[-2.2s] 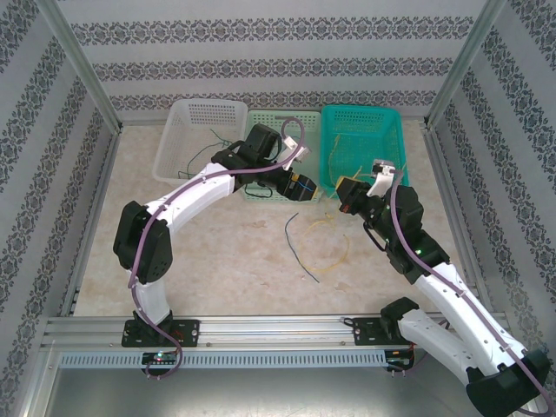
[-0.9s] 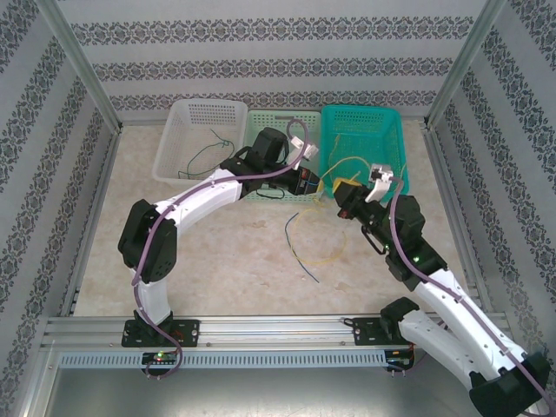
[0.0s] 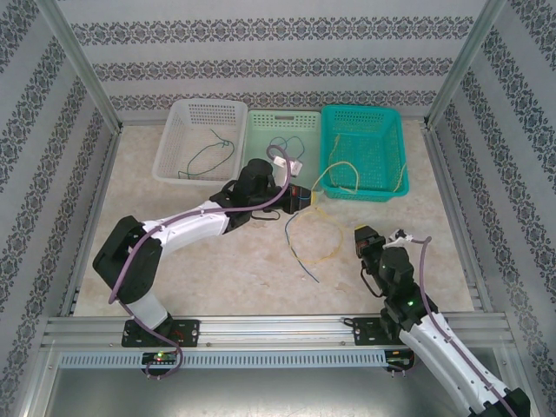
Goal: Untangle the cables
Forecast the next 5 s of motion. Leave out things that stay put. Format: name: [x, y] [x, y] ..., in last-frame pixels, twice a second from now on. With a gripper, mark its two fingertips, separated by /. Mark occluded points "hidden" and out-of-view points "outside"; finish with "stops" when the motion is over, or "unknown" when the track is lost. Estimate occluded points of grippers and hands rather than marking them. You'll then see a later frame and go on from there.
long yellow cable: [334, 181] [324, 168] [318, 162] [319, 164] [320, 166] [320, 168] [325, 171] [338, 174] [330, 222] [326, 253] [325, 255]
curled yellow cable: [316, 235] [323, 231] [328, 228] stops
thin looped blue cable: [301, 197] [295, 184] [291, 177] [292, 180] [291, 183] [288, 185] [287, 187] [288, 189] [280, 188] stops
robot's left gripper: [313, 194]/[313, 194] [298, 166]/[299, 167] [299, 179]/[299, 180] [299, 181]/[299, 181] [298, 179]/[299, 179] [292, 178]/[292, 178] [293, 189]/[293, 190] [283, 181]/[300, 193] [265, 172]/[289, 188] [265, 171]/[290, 187] [277, 178]/[296, 192]
robot's right gripper: [358, 226]/[358, 228] [369, 219]/[371, 234] [350, 162]/[362, 172] [339, 166]/[348, 174] [335, 176]/[335, 177] [358, 169]/[358, 169] [362, 158]/[362, 158] [369, 162]/[369, 162] [352, 198]/[355, 198] [338, 221]/[366, 212] [324, 202]/[351, 191]

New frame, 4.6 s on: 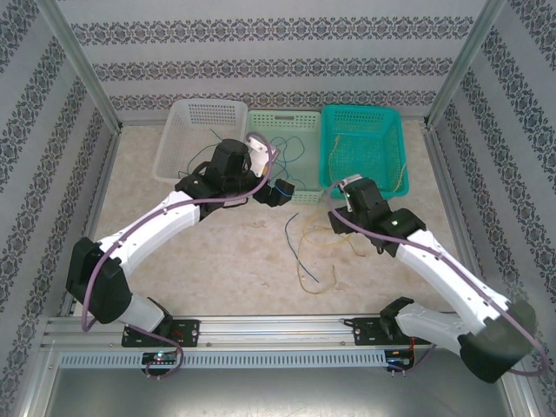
long yellow cable: [325, 257] [325, 254] [325, 253] [325, 253] [325, 253] [325, 253] [325, 253] [325, 253] [325, 253] [325, 253] [311, 243]
blue cable: [297, 248] [297, 248] [297, 248] [297, 248] [297, 248] [297, 248] [297, 248] [297, 248] [297, 248] [297, 248] [280, 238]
thin looped blue cable: [281, 187] [284, 188] [285, 189] [286, 185] [290, 173] [277, 166] [274, 169] [271, 172] stops
robot's left gripper: [268, 171]/[292, 187] [279, 177]/[297, 190] [286, 182]/[299, 195] [286, 182]/[298, 195] [275, 189]/[292, 201] [246, 172]/[273, 183] [217, 178]/[248, 184] [216, 179]/[247, 185] [223, 189]/[253, 196] [229, 191]/[257, 198] [229, 191]/[257, 198]
robot's right gripper: [337, 215]/[364, 206] [319, 201]/[345, 188] [292, 188]/[313, 171] [290, 173]/[293, 170] [295, 155]/[295, 155] [293, 146]/[294, 146] [297, 154]/[306, 154] [290, 150]/[317, 147] [321, 212]/[342, 207] [331, 241]/[351, 237] [336, 235]/[336, 235]

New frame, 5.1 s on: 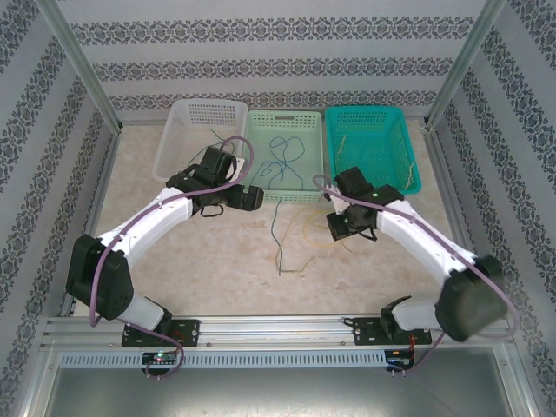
long yellow cable: [308, 242] [313, 195] [349, 156] [363, 152] [364, 158] [366, 162] [370, 164] stops
blue cable: [277, 236] [298, 244] [298, 246] [298, 246] [298, 246] [298, 246] [298, 246] [298, 246] [298, 244] [296, 213] [291, 125]
robot's left gripper: [229, 191]/[257, 198] [230, 192]/[258, 198] [233, 192]/[261, 198] [236, 193]/[263, 199] [236, 193]/[263, 199] [236, 194]/[263, 199] [232, 197]/[260, 201] [222, 194]/[251, 197] [219, 193]/[248, 195] [209, 188]/[239, 188] [204, 187]/[234, 187]
robot's right gripper: [336, 230]/[336, 230] [344, 195]/[344, 195] [377, 162]/[377, 163] [396, 156]/[396, 156] [378, 153]/[398, 163] [362, 135]/[389, 143] [326, 205]/[351, 205] [297, 248]/[315, 245] [306, 261]/[312, 260] [300, 228]/[301, 228] [289, 146]/[289, 146]

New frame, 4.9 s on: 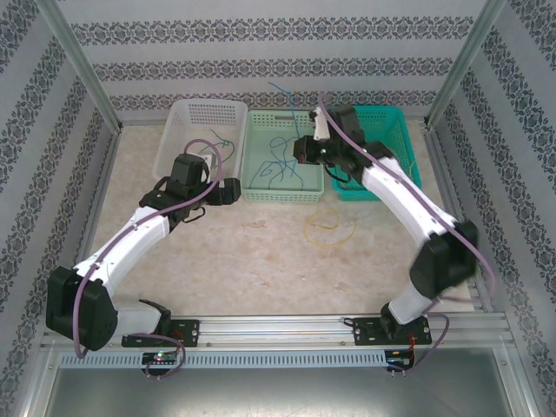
curled yellow cable: [328, 228] [328, 228] [328, 228] [328, 228] [328, 228] [328, 228] [328, 228] [328, 227] [309, 211] [308, 198] [336, 172]
blue cable: [292, 120] [288, 144] [282, 158] stops
robot's left gripper: [205, 186]/[235, 186] [199, 185]/[229, 185] [200, 186]/[229, 186] [207, 190]/[235, 188] [210, 190]/[237, 187] [210, 190]/[237, 188] [210, 191]/[237, 188] [211, 191]/[238, 189] [239, 193]/[262, 194] [272, 194]/[292, 201] [279, 187]/[299, 196]
robot's right gripper: [296, 150]/[296, 150] [290, 158]/[290, 158] [281, 155]/[299, 158] [306, 210]/[322, 209] [315, 231]/[330, 228] [312, 231]/[326, 225] [317, 229]/[323, 225] [320, 217]/[321, 217] [315, 176]/[315, 175] [323, 151]/[324, 151] [358, 120]/[359, 120]

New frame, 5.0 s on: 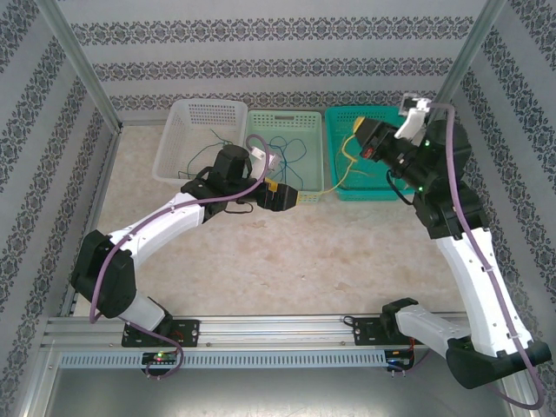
curled yellow cable: [336, 172] [384, 141] [372, 138] [365, 142] [365, 159] [363, 168] [362, 169] [363, 169] [363, 167] stops
robot's left gripper: [279, 187]/[299, 196] [275, 188]/[296, 198] [268, 188]/[291, 198] [261, 191]/[285, 202] [261, 191]/[284, 202] [260, 192]/[284, 203] [251, 193]/[277, 203] [177, 194]/[210, 197] [150, 191]/[183, 188] [148, 190]/[181, 188] [165, 197]/[195, 198]
robot's right gripper: [357, 121]/[358, 121] [402, 74]/[403, 74] [390, 75]/[390, 75] [385, 80]/[385, 80] [387, 136]/[387, 136] [371, 160]/[388, 167] [354, 165]/[386, 168] [354, 183]/[386, 183] [359, 193]/[391, 194] [365, 190]/[395, 192] [362, 188]/[392, 190]

